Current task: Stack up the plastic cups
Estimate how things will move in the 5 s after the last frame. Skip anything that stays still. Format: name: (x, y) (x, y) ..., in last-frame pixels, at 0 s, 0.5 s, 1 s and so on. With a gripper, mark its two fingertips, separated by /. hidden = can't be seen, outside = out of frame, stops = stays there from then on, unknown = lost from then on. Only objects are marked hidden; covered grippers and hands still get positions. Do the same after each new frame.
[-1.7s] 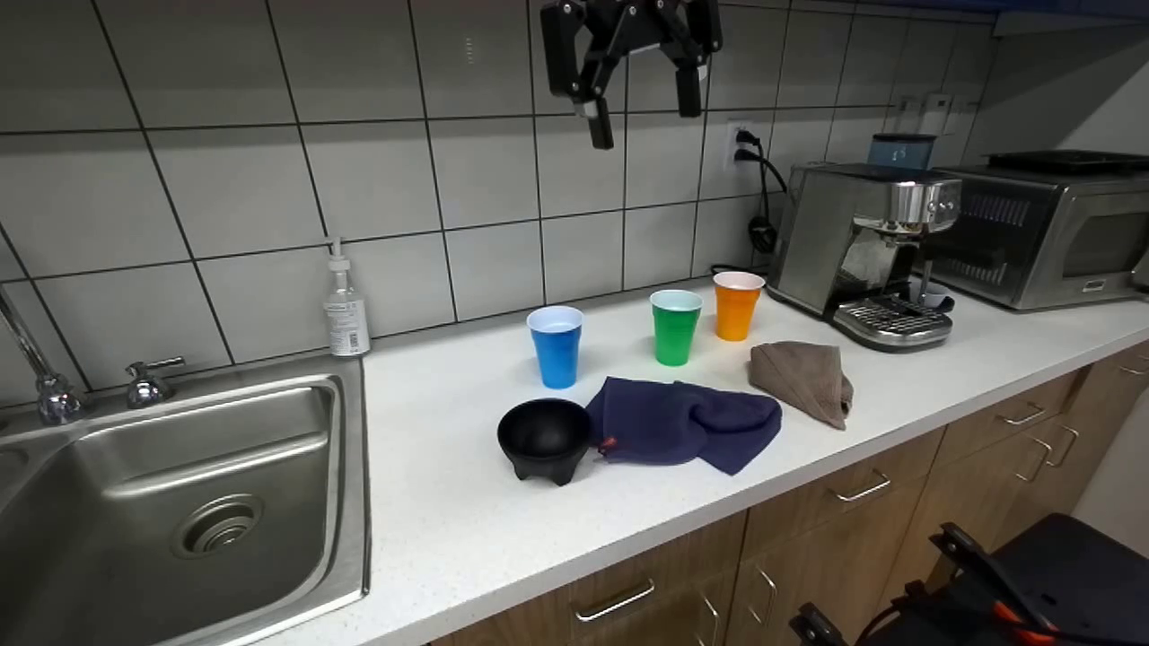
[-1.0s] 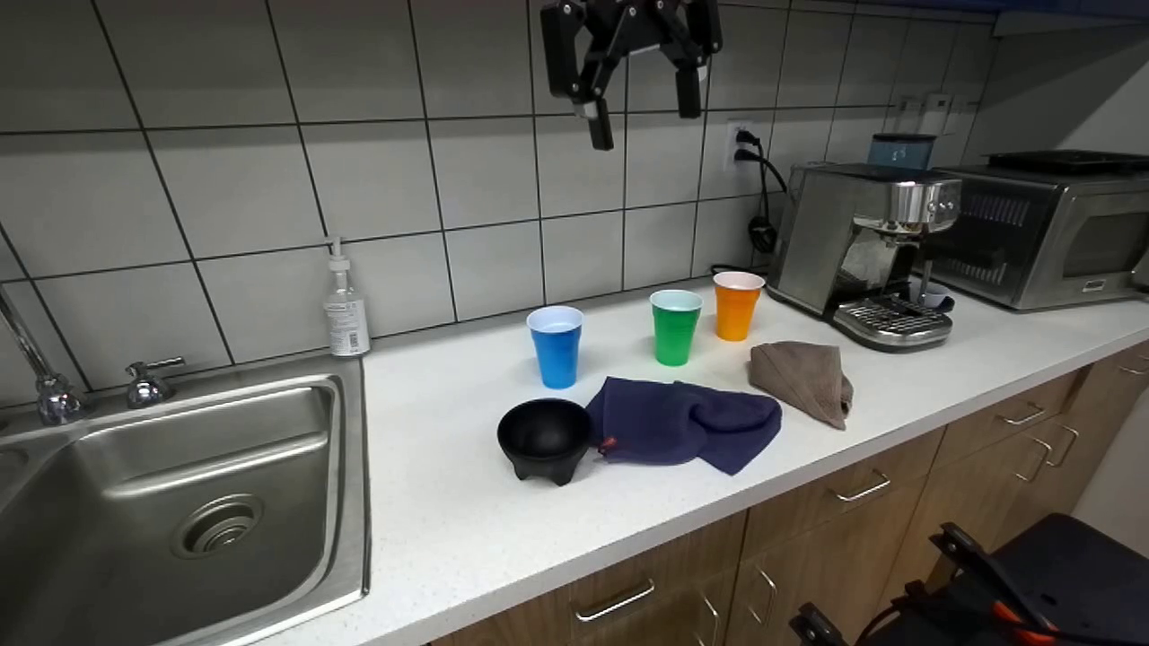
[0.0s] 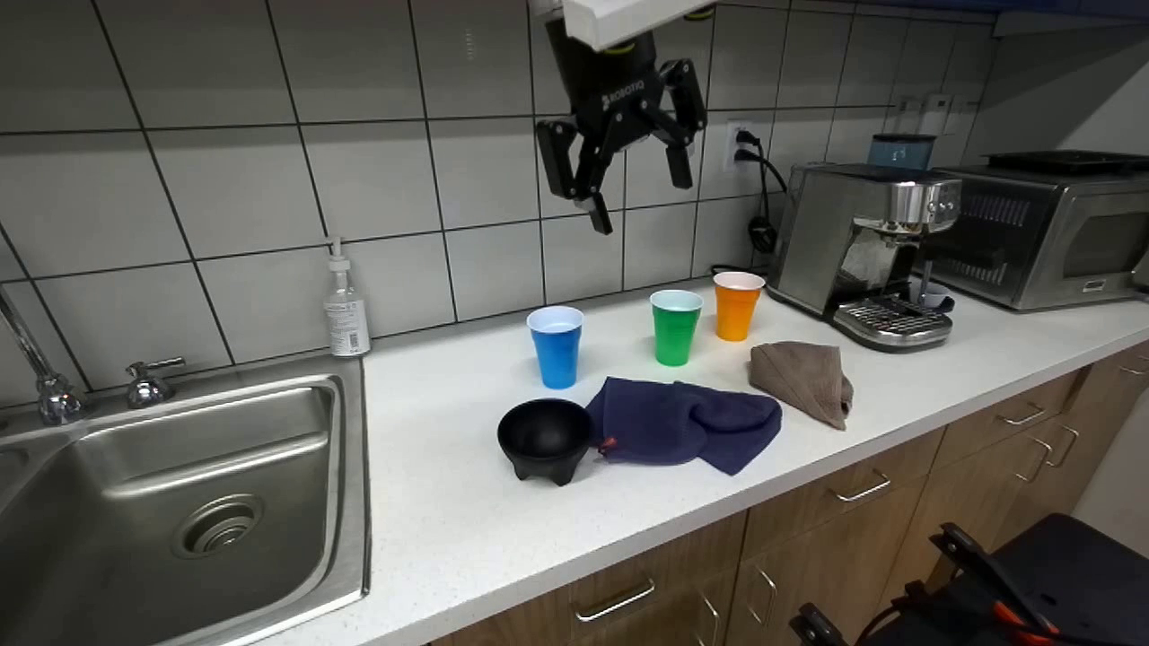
gripper: (677, 186)/(608, 228) (656, 232)/(589, 272) (646, 260)/(586, 297) (634, 277)/(576, 311) (614, 286)/(558, 316) (592, 298)/(538, 325) (572, 311)/(520, 335) (562, 319)/(511, 340) (550, 324)/(498, 343) (539, 334)/(505, 345) (521, 340)/(517, 342)

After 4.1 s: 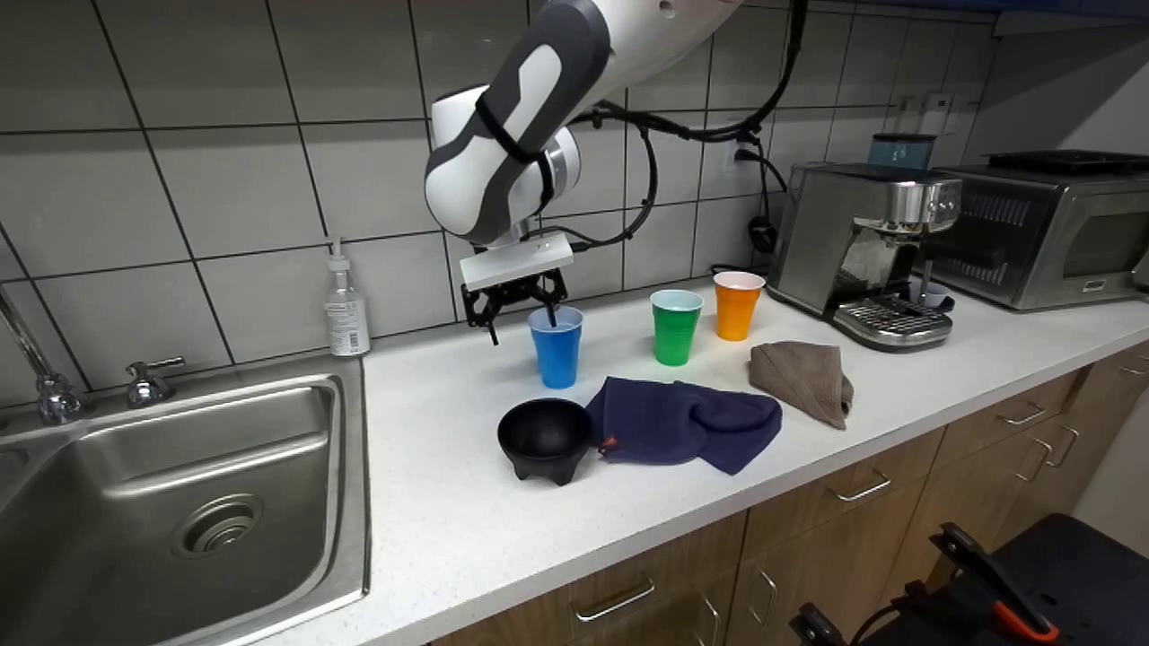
blue plastic cup: (557, 346) (552, 347) (546, 348) (542, 338) (539, 325) (536, 313) (551, 306) (574, 298) (588, 292) (592, 289) (643, 291)
gripper: (550, 325)/(498, 343) (537, 335)/(506, 345) (520, 339)/(518, 340) (519, 335)/(517, 336) (512, 312)/(510, 313) (511, 297)/(509, 298) (525, 289)/(522, 290) (548, 283)/(545, 284) (569, 275)/(566, 276) (573, 272)/(569, 273) (617, 275)/(614, 276)

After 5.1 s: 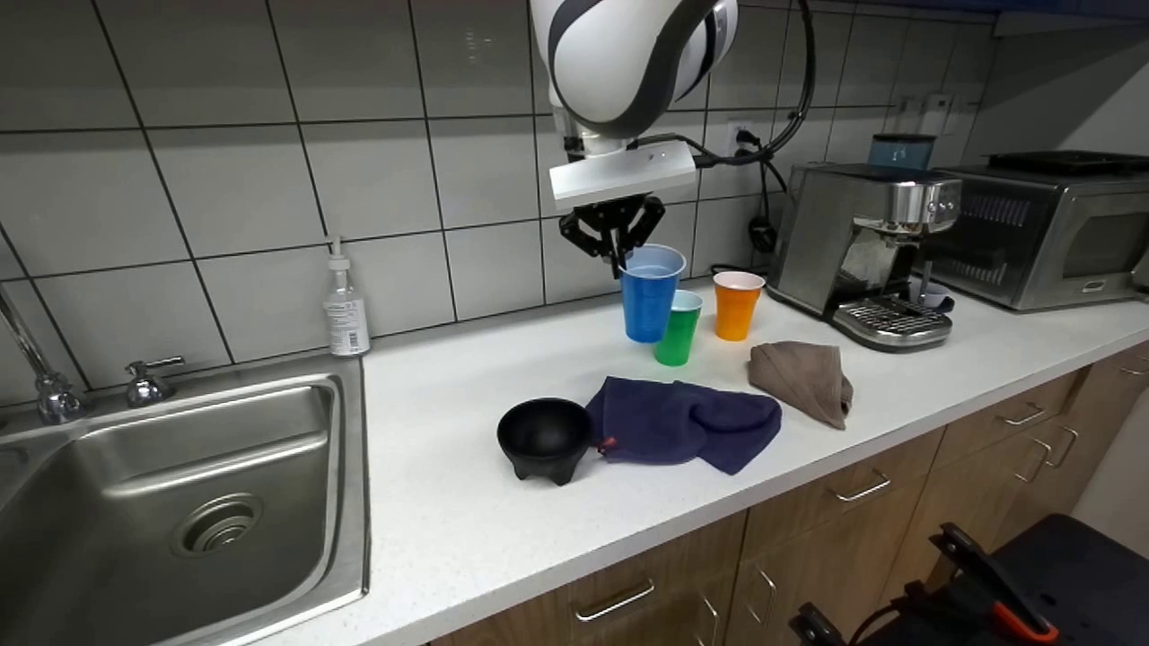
blue plastic cup: (650, 291) (668, 284) (686, 277) (699, 272) (702, 270) (705, 268) (700, 265) (695, 261) (690, 263) (684, 282) (679, 301)
gripper: (620, 274)/(617, 275) (638, 266)/(635, 266) (658, 260)/(655, 261) (675, 256)/(671, 257) (683, 256)/(680, 257) (678, 252)/(675, 252) (674, 250)/(671, 251) (669, 247)/(666, 247) (664, 243)/(661, 243) (657, 246)/(655, 247) (653, 251)/(650, 252)

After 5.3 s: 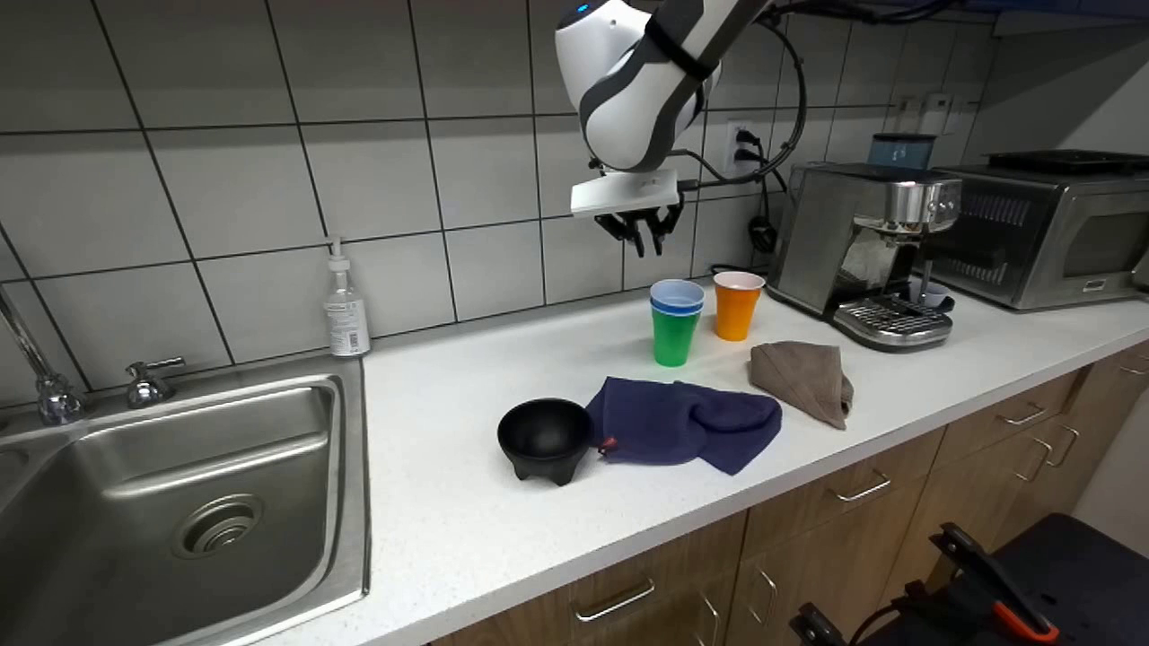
gripper: (658, 251)/(643, 254) (672, 243)/(628, 251) (669, 241)/(616, 251) (674, 246)/(619, 257) (698, 248)/(638, 262) (702, 249)/(641, 263) (708, 252)/(648, 264) (736, 256)/(677, 265) (773, 259)/(713, 266) (793, 268)/(734, 275) (802, 273)/(744, 279)

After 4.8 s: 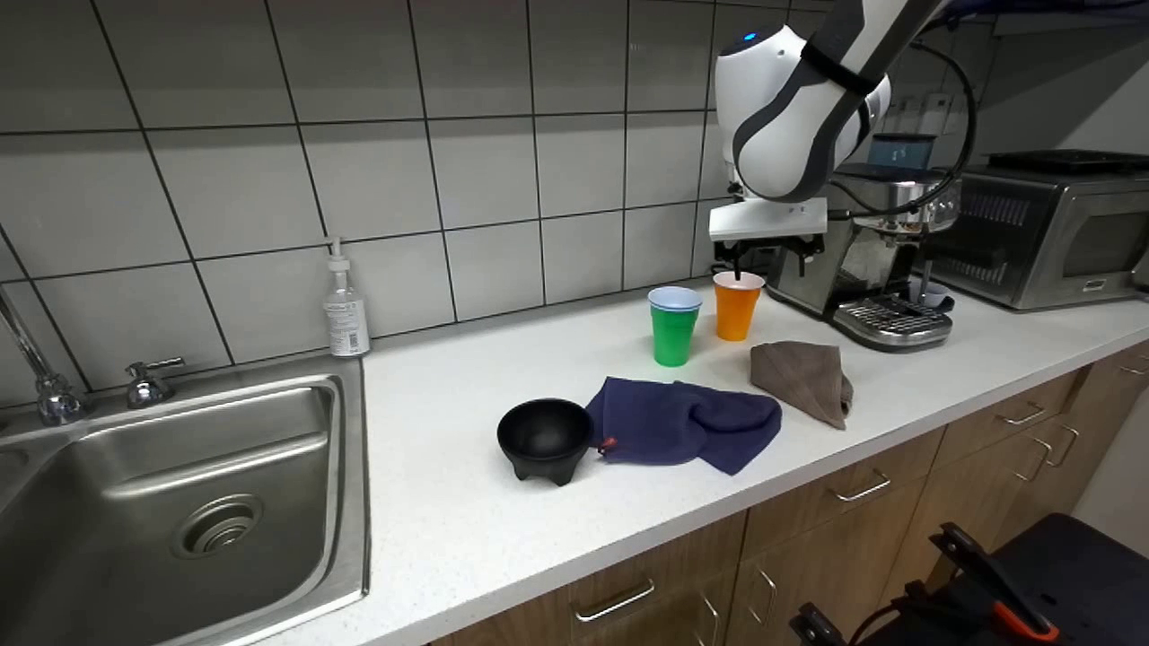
gripper: (799, 272)/(741, 278) (804, 277)/(748, 281) (804, 283)/(751, 286) (796, 283)/(746, 285) (789, 280)/(741, 281) (782, 277)/(735, 276) (788, 273)/(741, 272) (790, 273)/(743, 272) (784, 280)/(739, 279) (775, 288)/(745, 287) (760, 287)/(756, 287)

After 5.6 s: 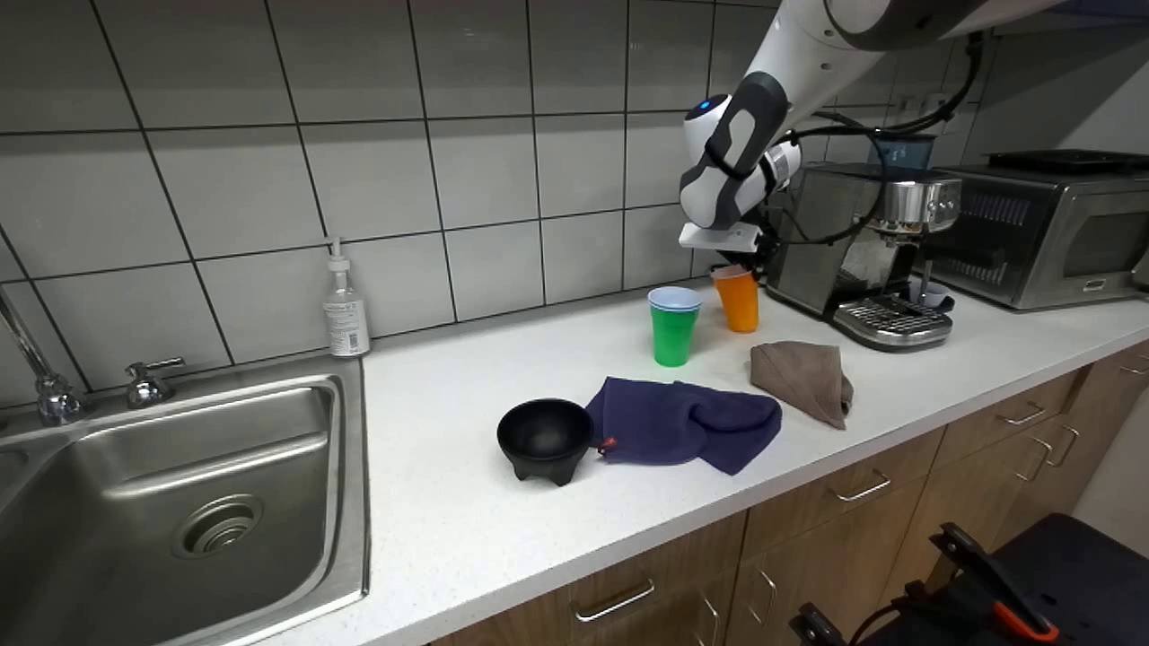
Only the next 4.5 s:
orange plastic cup: (738, 296) (743, 289) (752, 279) (761, 268) (758, 260) (748, 252) (734, 243) (724, 236) (713, 232) (701, 231)
gripper: (759, 279)/(757, 279) (764, 271)/(762, 271) (776, 262)/(773, 262) (787, 251)/(784, 251) (786, 243)/(783, 242) (777, 236)/(774, 235) (763, 228)/(760, 228) (752, 221)/(750, 220) (741, 217)/(738, 216) (730, 216)/(727, 215)

